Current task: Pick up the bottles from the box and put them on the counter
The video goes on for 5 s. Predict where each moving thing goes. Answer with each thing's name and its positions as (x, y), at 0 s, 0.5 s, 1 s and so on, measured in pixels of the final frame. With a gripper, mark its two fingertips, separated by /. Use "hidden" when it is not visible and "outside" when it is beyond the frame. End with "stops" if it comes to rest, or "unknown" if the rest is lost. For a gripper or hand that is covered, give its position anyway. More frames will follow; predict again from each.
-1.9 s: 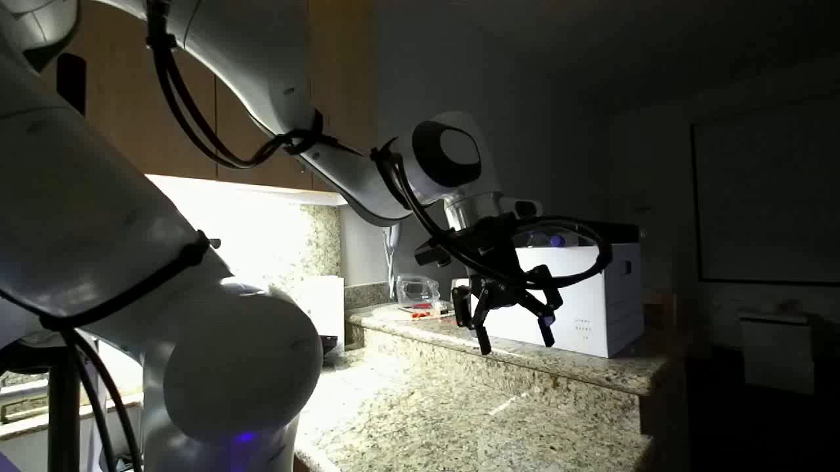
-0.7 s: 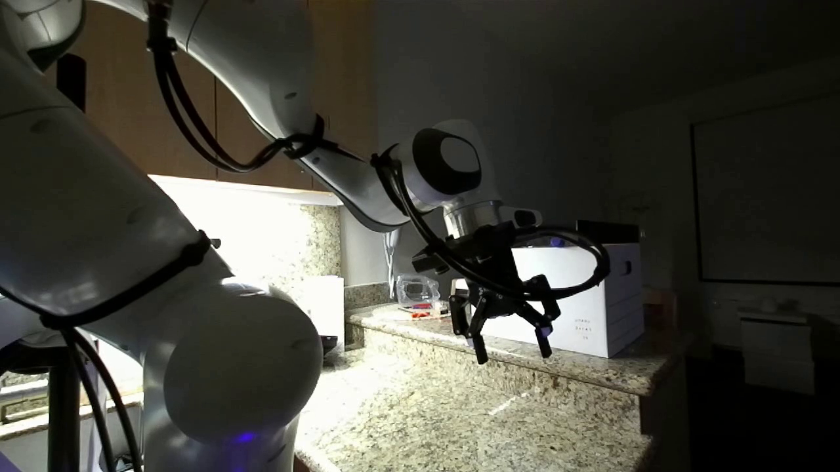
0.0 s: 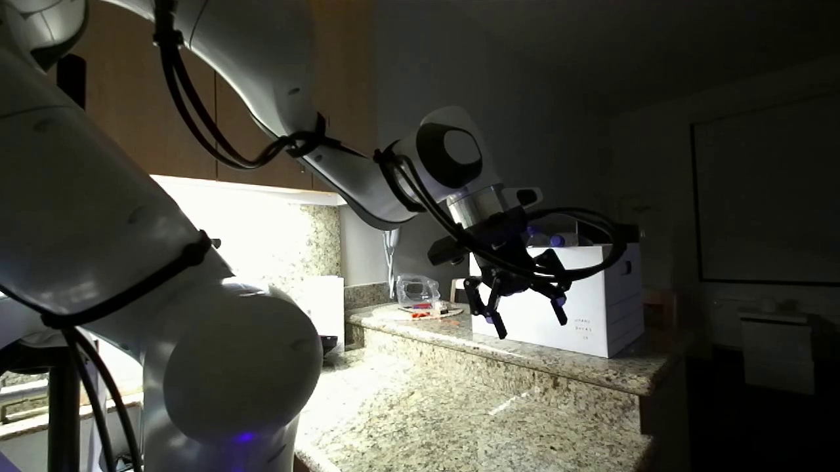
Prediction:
black two-finger gripper: (504, 337)/(564, 324) (505, 337)/(566, 323) (505, 337)/(566, 323) (509, 325)/(568, 309) (505, 285)/(558, 269) (500, 243)/(547, 227) (496, 207)/(537, 190) (498, 207)/(537, 191) (494, 219)/(531, 209) (511, 223)/(550, 212) (526, 229)/(565, 219)

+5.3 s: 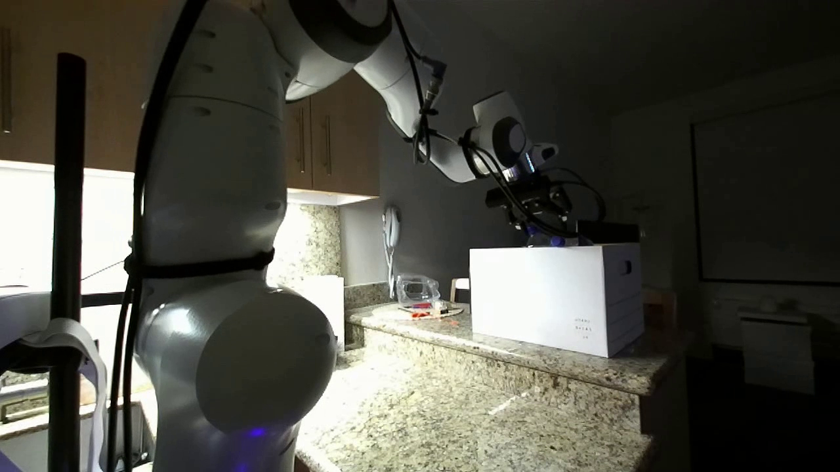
clear bottle with blue and red label: (567, 249) (567, 249) (567, 249) (568, 249) (568, 249) (570, 243) (569, 218) (564, 213) (556, 238) (516, 292) (474, 328)
black two-finger gripper: (532, 237)/(570, 228) (540, 245)/(576, 237) (546, 244)/(571, 239) (549, 244)/(568, 240) (552, 245)/(565, 242) (554, 241)/(566, 238) (551, 215)/(564, 210) (541, 201)/(555, 195) (526, 213)/(543, 205) (496, 263)/(513, 259) (463, 302)/(479, 299)

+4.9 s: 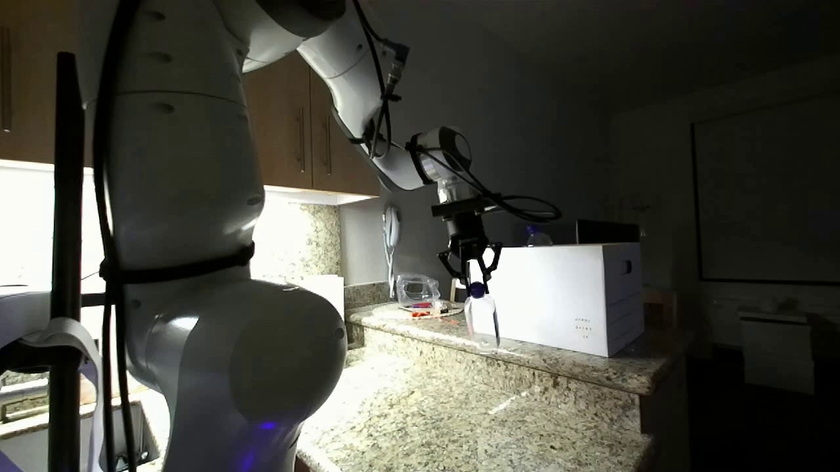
clear bottle with blue and red label: (482, 316) (455, 358) (455, 371) (465, 371) (472, 378) stops
black two-finger gripper: (469, 291)/(486, 288) (448, 328)/(463, 327) (448, 337)/(463, 334) (455, 336)/(468, 332) (460, 343)/(473, 337) (455, 346)/(477, 335) (450, 331)/(481, 318) (455, 280)/(488, 265) (463, 234)/(496, 216) (479, 214)/(511, 196) (497, 208)/(528, 193)

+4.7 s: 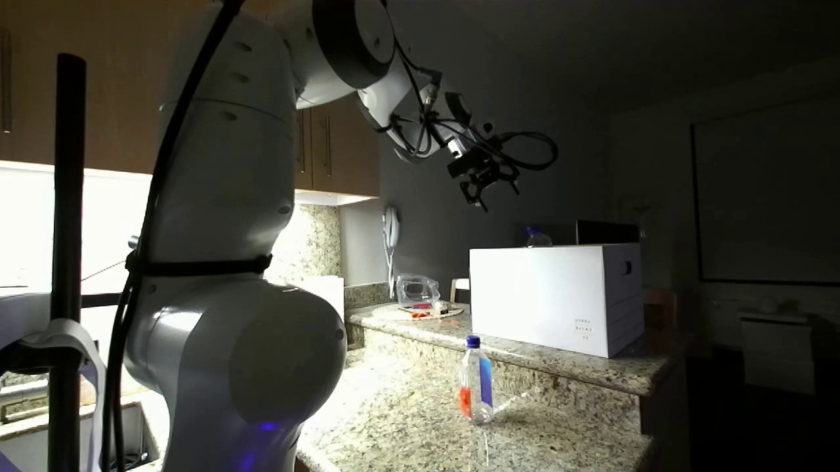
clear water bottle with blue cap: (542, 258) (542, 258) (542, 258) (542, 258) (542, 258) (542, 258) (542, 258) (542, 258) (542, 258) (541, 248) (543, 213)
black two-finger gripper: (487, 211)/(518, 194) (506, 206)/(537, 191) (521, 203)/(551, 190) (514, 215)/(538, 203) (519, 220)/(547, 208) (523, 230)/(551, 218) (525, 232)/(547, 223) (526, 233)/(542, 227) (526, 233)/(538, 229) (526, 224)/(537, 219) (524, 189)/(536, 183)

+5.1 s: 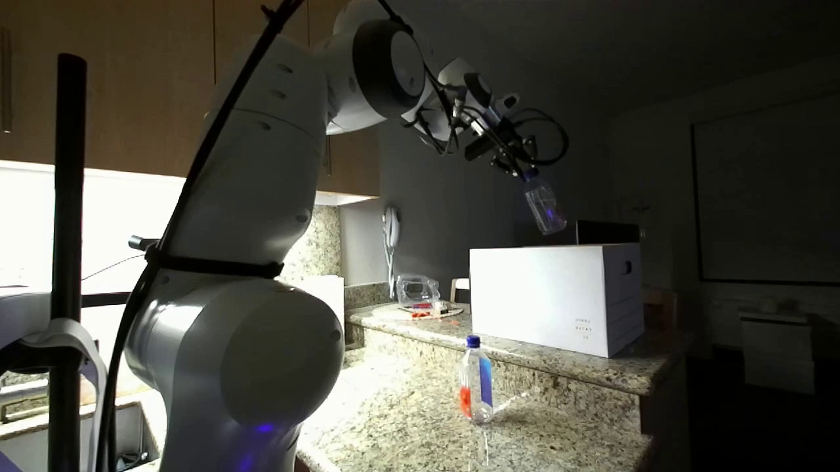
clear water bottle with blue cap: (543, 203) (552, 180) (546, 211) (533, 270) (512, 331) (507, 353) (507, 361) (508, 370) (513, 374) stops
black two-finger gripper: (524, 178)/(535, 172) (529, 152)/(542, 145) (524, 181)/(538, 174) (517, 233)/(532, 229) (503, 289)/(518, 287) (497, 311)/(514, 310) (495, 320)/(512, 319) (495, 328)/(513, 327) stops

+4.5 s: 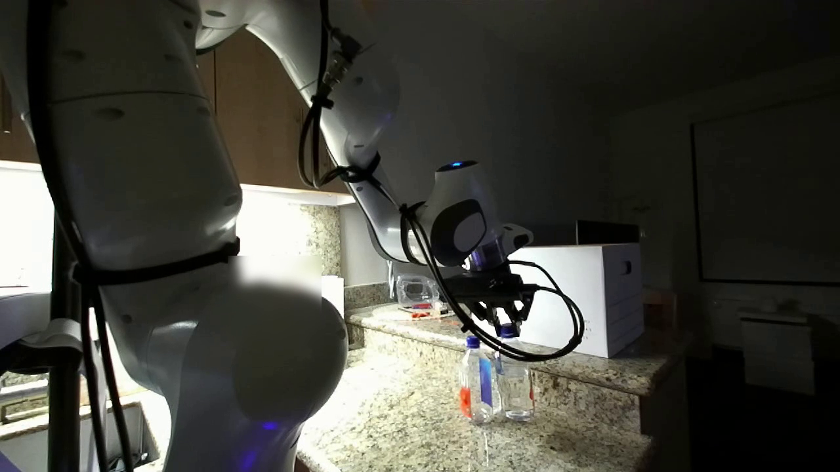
clear water bottle with blue cap: (513, 375) (513, 375) (513, 375) (513, 375) (508, 380) (503, 380) (505, 381) (507, 382) (509, 388) (514, 392) (517, 392)

